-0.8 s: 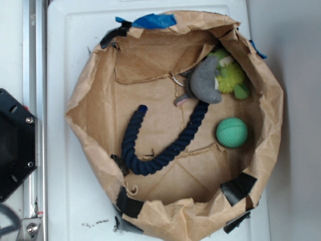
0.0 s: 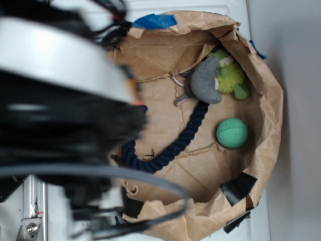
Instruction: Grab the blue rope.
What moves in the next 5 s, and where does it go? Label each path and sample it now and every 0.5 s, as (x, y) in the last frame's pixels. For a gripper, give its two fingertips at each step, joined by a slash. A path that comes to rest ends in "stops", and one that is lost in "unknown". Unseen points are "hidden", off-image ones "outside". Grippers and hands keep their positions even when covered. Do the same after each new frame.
robot's right gripper: (97, 110)/(104, 187) (185, 95)/(205, 152) (161, 93)/(170, 142) (147, 120)/(157, 166) (142, 129)/(150, 175) (141, 129)/(149, 175) (152, 140)/(149, 187) (154, 144)/(144, 189) (144, 145)/(134, 182) (143, 152)/(137, 173) (146, 144)/(143, 165)

